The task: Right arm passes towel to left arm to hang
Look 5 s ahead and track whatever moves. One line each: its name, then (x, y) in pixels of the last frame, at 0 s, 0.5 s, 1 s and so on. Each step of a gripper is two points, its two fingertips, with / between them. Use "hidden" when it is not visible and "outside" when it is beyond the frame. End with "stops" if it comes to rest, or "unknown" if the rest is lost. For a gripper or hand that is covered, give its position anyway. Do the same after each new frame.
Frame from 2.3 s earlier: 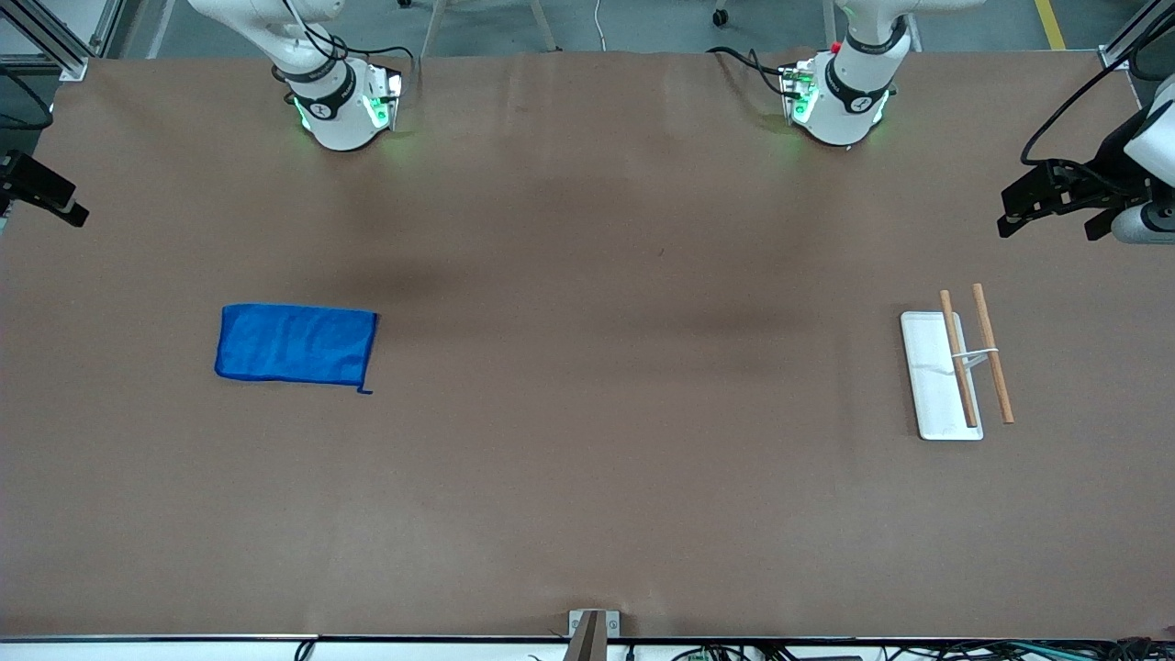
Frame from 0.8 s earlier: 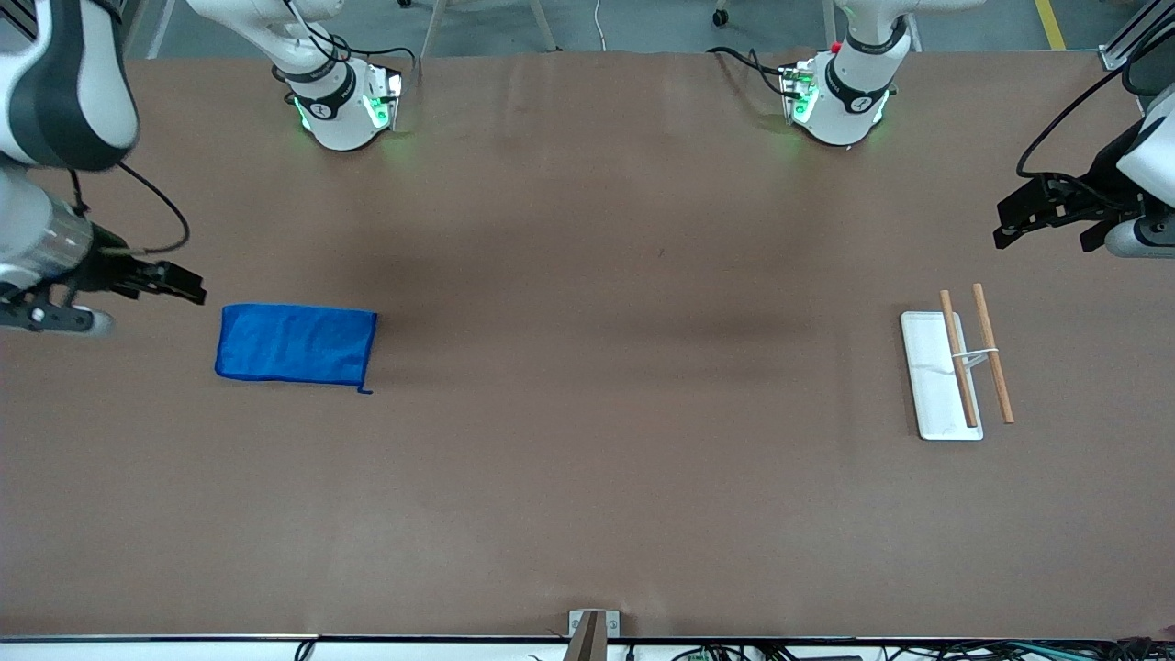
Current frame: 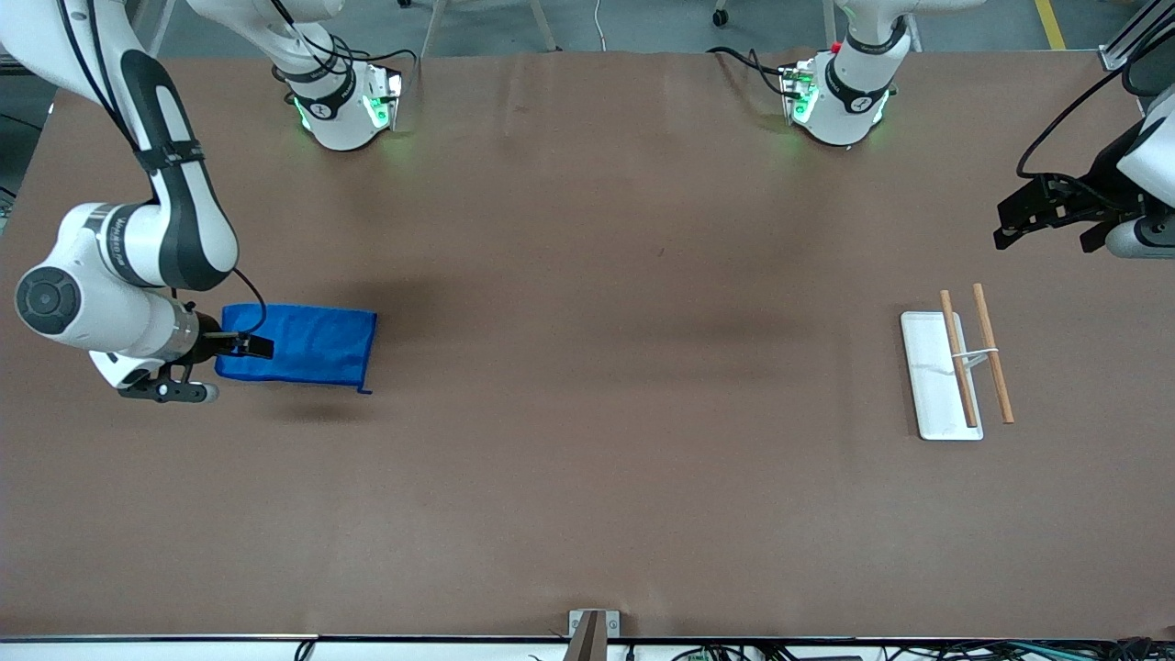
blue towel: (296, 345) (296, 345) (296, 345) (298, 345) (298, 346) (297, 350) (334, 351) (391, 349) (542, 292) (665, 238) (729, 190)
robot's left gripper: (999, 243)/(1078, 246) (999, 244)/(1077, 247) (998, 246)/(1076, 249) (998, 248)/(1076, 251) (999, 249)/(1077, 251) (1005, 250)/(1084, 252) (1016, 250)/(1096, 251) (993, 248)/(1070, 252) (902, 227)/(963, 244) (823, 205)/(852, 237) (804, 211)/(808, 242)
robot's right gripper: (216, 349)/(267, 352) (230, 367)/(278, 369) (254, 355)/(299, 354) (257, 344)/(302, 343) (267, 345)/(298, 344) (279, 341)/(282, 341) (255, 352)/(258, 352) (383, 337)/(386, 337) (540, 277)/(542, 277) (682, 228)/(684, 227) (735, 186)/(736, 186)

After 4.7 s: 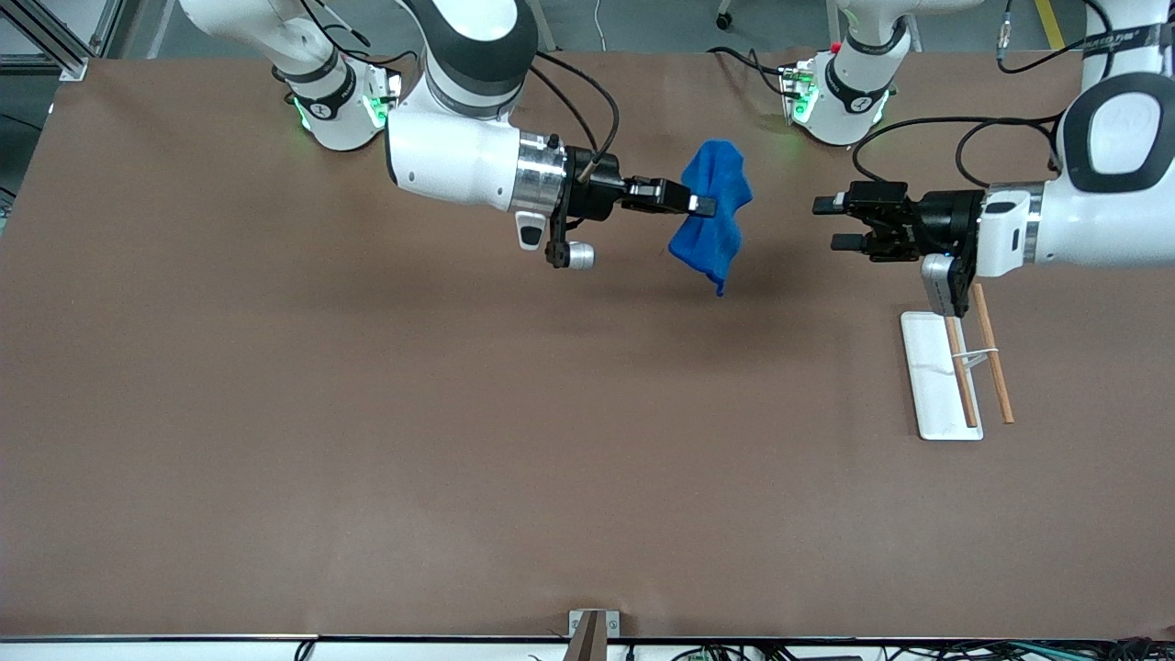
blue towel: (711, 215) (743, 170) (756, 152) (760, 154) (764, 157) (769, 162) (775, 165) (777, 194) (814, 256) (874, 273) (937, 312)
robot's left gripper: (814, 207)/(831, 240) (798, 209)/(791, 238) (804, 200)/(775, 224) (795, 178)/(766, 204) (786, 168)/(755, 194) (798, 167)/(767, 193) (805, 185)/(797, 190) (814, 189)/(813, 190) (851, 198)/(850, 198) (927, 249)/(926, 250) (988, 292)/(988, 293)
robot's right gripper: (712, 210)/(713, 209) (748, 170)/(750, 170) (763, 150)/(765, 150) (770, 159)/(772, 159) (775, 157)/(777, 158) (774, 162)/(776, 162) (774, 162)/(776, 162) (752, 180)/(770, 180) (632, 290)/(670, 284) (458, 379)/(496, 384) (276, 398)/(322, 409)

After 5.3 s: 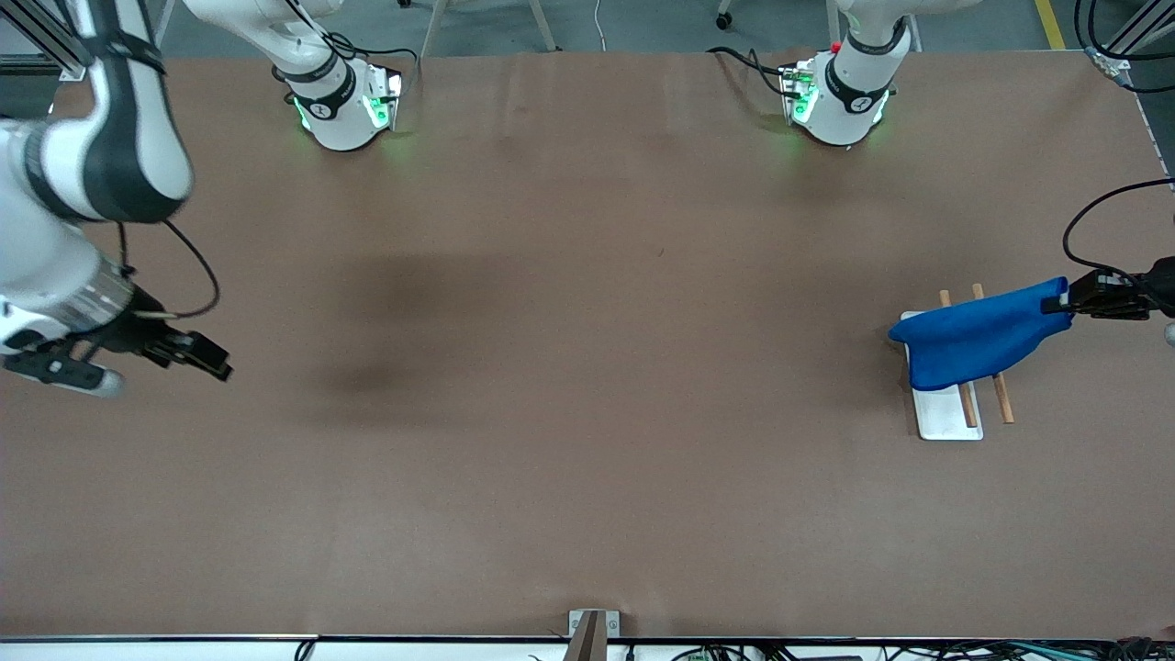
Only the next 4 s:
robot's left gripper: (1039, 307)/(1040, 308) (1081, 318)/(1082, 318) (1080, 329)/(1081, 329) (1067, 333)/(1088, 341) (1097, 354)/(1151, 368) (1073, 341)/(1148, 349) (1014, 267)/(1093, 272) (1030, 231)/(1115, 236) (1021, 204)/(1105, 207)
robot's right gripper: (174, 365)/(227, 378) (60, 265)/(127, 278) outside/(61, 227) outside/(67, 254) stops

